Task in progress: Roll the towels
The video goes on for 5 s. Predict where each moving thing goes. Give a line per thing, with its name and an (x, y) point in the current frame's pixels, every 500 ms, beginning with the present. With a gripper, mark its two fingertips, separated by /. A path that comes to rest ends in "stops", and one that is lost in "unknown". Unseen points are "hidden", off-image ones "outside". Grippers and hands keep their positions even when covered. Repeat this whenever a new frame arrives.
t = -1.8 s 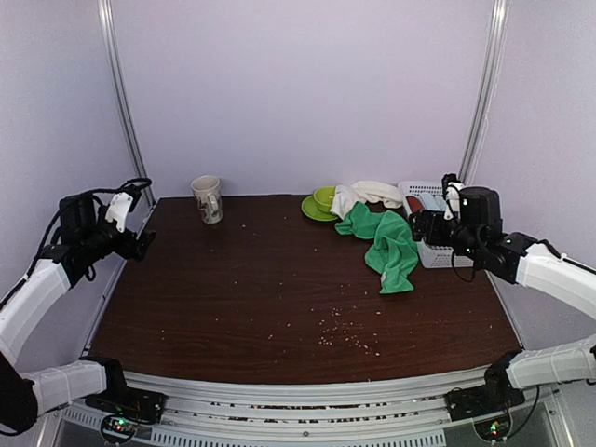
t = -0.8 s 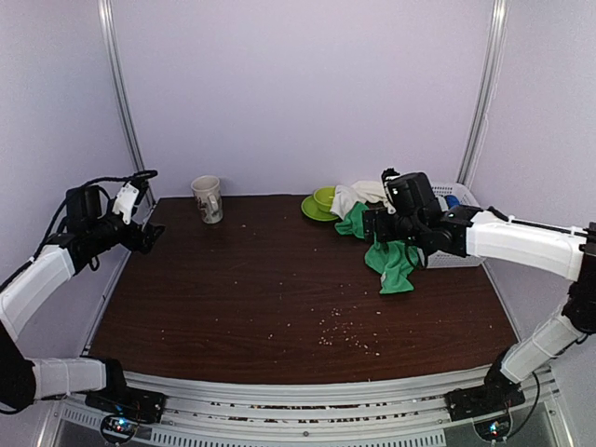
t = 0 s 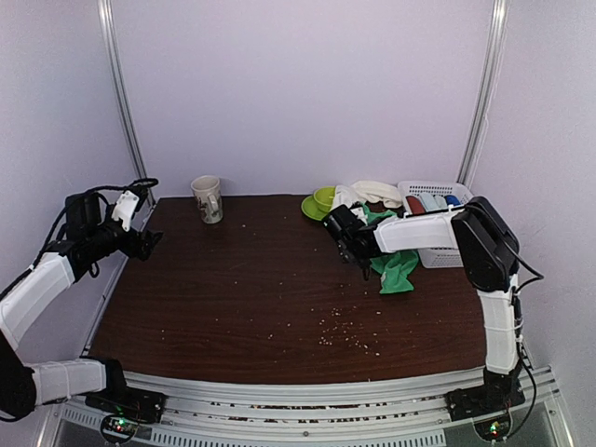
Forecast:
green towel: (385, 242) (385, 242) (384, 243) (378, 253) (336, 270) (339, 292) (342, 311) stops
left gripper: (162, 234)/(149, 232) (163, 237)/(150, 235) (164, 237)/(150, 236) (164, 238)/(150, 236) (172, 241)/(156, 240) (205, 256)/(189, 252) (240, 273)/(223, 266) (285, 306)/(267, 299) (304, 331)/(288, 320) (310, 333)/(298, 320) (312, 326)/(309, 322)
right gripper: (348, 262)/(341, 248) (369, 258)/(362, 246) (367, 255)/(364, 252) (356, 252)/(353, 248) (315, 263)/(312, 259) (350, 272)/(347, 267) (383, 281)/(377, 272) (388, 279)/(379, 251) (394, 298)/(387, 270) (392, 301)/(385, 272) (390, 302)/(384, 273)

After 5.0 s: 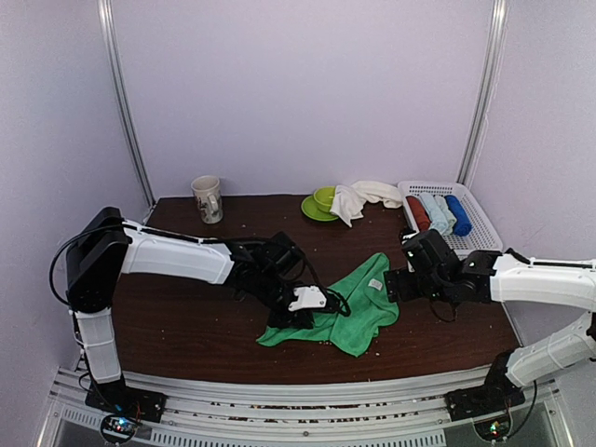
green towel: (342, 311) (339, 311) (334, 307) (332, 305) (332, 305) (332, 305) (332, 305) (331, 304) (308, 286) (290, 257) (281, 254)
left gripper: (312, 327)/(309, 323) (314, 314)/(311, 311) (290, 286)/(288, 284) (280, 275)/(278, 272) (281, 275)/(279, 272) (281, 275)/(279, 272) (281, 275)/(279, 272) (278, 271)/(276, 269) (239, 226)/(237, 223) (188, 197)/(187, 194) (159, 192)/(158, 189)
right gripper: (390, 302)/(385, 273) (383, 310)/(374, 284) (360, 309)/(350, 285) (355, 311)/(345, 290) (356, 312)/(347, 295) (355, 311)/(349, 300) (355, 310)/(352, 305) (360, 305)/(357, 301) (374, 269)/(370, 261) (395, 217)/(391, 211) (403, 196)/(399, 192)

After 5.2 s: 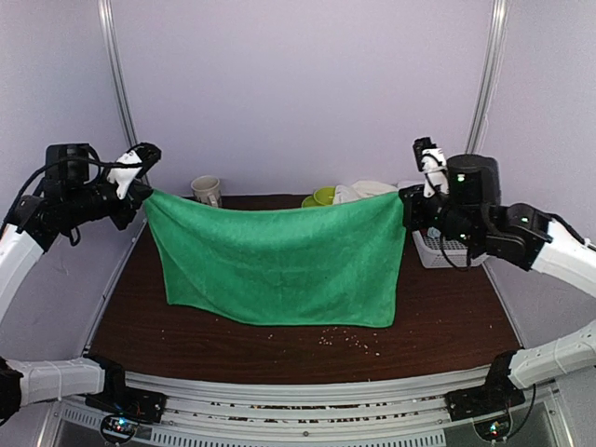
green towel: (279, 259) (278, 266) (278, 273) (277, 277) (277, 281) (277, 286) (277, 291) (277, 294) stops
left gripper: (153, 193)/(152, 189) (171, 211)/(170, 207) (189, 229)/(188, 225) (187, 238)/(186, 235) (184, 244)/(183, 241) (181, 249)/(180, 245) (177, 259)/(176, 255) (177, 269)/(176, 265) (177, 278)/(176, 274) (177, 291)/(176, 288) (176, 297)/(175, 293)
right gripper: (403, 196)/(399, 191) (381, 216)/(378, 211) (358, 237)/(356, 232) (363, 244)/(360, 239) (369, 252)/(366, 246) (375, 261)/(371, 254) (377, 273)/(373, 267) (379, 287)/(375, 280) (380, 302)/(375, 294) (381, 313)/(376, 307) (382, 320)/(378, 314)

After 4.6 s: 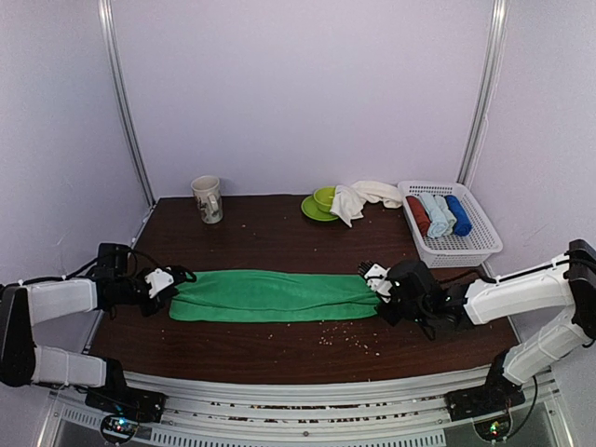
left gripper: (177, 293)/(176, 290) (176, 297)/(175, 294) (175, 301)/(174, 298) (174, 308)/(173, 304) (172, 312)/(168, 304) (173, 289)/(163, 284) (179, 300)/(167, 296) (177, 306)/(170, 300) (176, 298)/(170, 294) (181, 294)/(174, 292) (182, 294)/(176, 292)
right gripper: (381, 314)/(376, 308) (382, 321)/(378, 315) (384, 327)/(380, 323) (384, 332)/(380, 327) (376, 332)/(373, 319) (375, 293)/(365, 274) (373, 280)/(366, 258) (374, 282)/(367, 261) (374, 283)/(368, 264) (374, 287)/(369, 275) (375, 286)/(370, 276)

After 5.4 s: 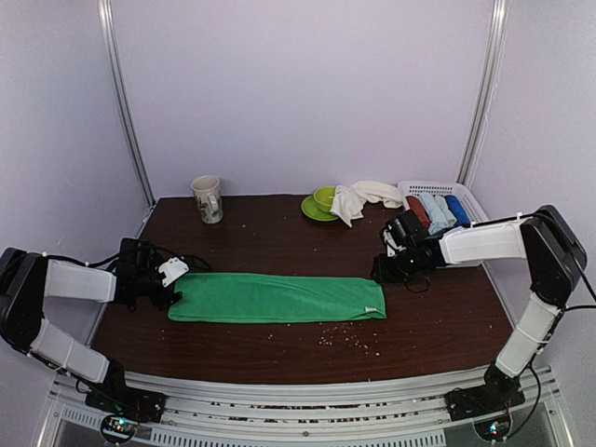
green towel: (277, 299) (277, 299) (277, 299) (277, 299) (277, 299) (277, 298) (277, 297) (277, 295) (276, 292) (274, 289) (273, 285)
right gripper: (376, 282)/(372, 273) (377, 290)/(372, 282) (379, 285)/(375, 276) (378, 286)/(373, 279) (376, 288)/(372, 283) (376, 285)/(372, 280) (375, 281)/(372, 276) (375, 275)/(372, 271) (372, 270)/(369, 265) (370, 265)/(367, 260) (370, 261)/(367, 256)

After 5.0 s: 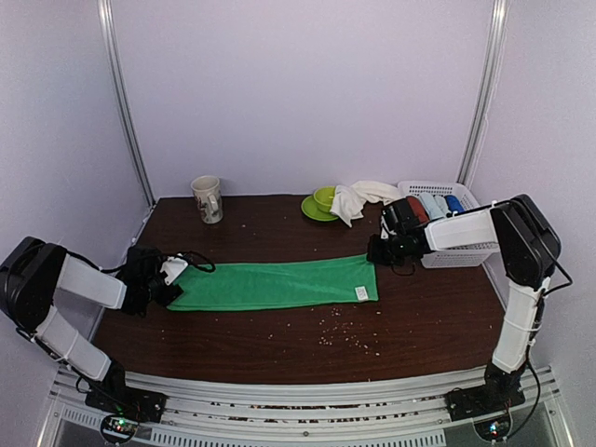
left gripper: (183, 292)/(180, 288) (183, 292)/(180, 288) (183, 292)/(180, 288) (183, 293)/(180, 289) (183, 293)/(180, 289) (183, 293)/(180, 289) (183, 293)/(180, 289) (182, 296)/(178, 291) (183, 291)/(177, 287) (185, 283)/(175, 281) (196, 287)/(180, 286)
right gripper: (370, 261)/(367, 256) (370, 259)/(366, 252) (377, 261)/(372, 252) (381, 291)/(375, 282) (368, 293)/(360, 285) (366, 287)/(361, 281) (370, 289)/(366, 284) (377, 295)/(374, 289) (359, 292)/(351, 283) (328, 284)/(314, 272) (294, 284)/(275, 272)

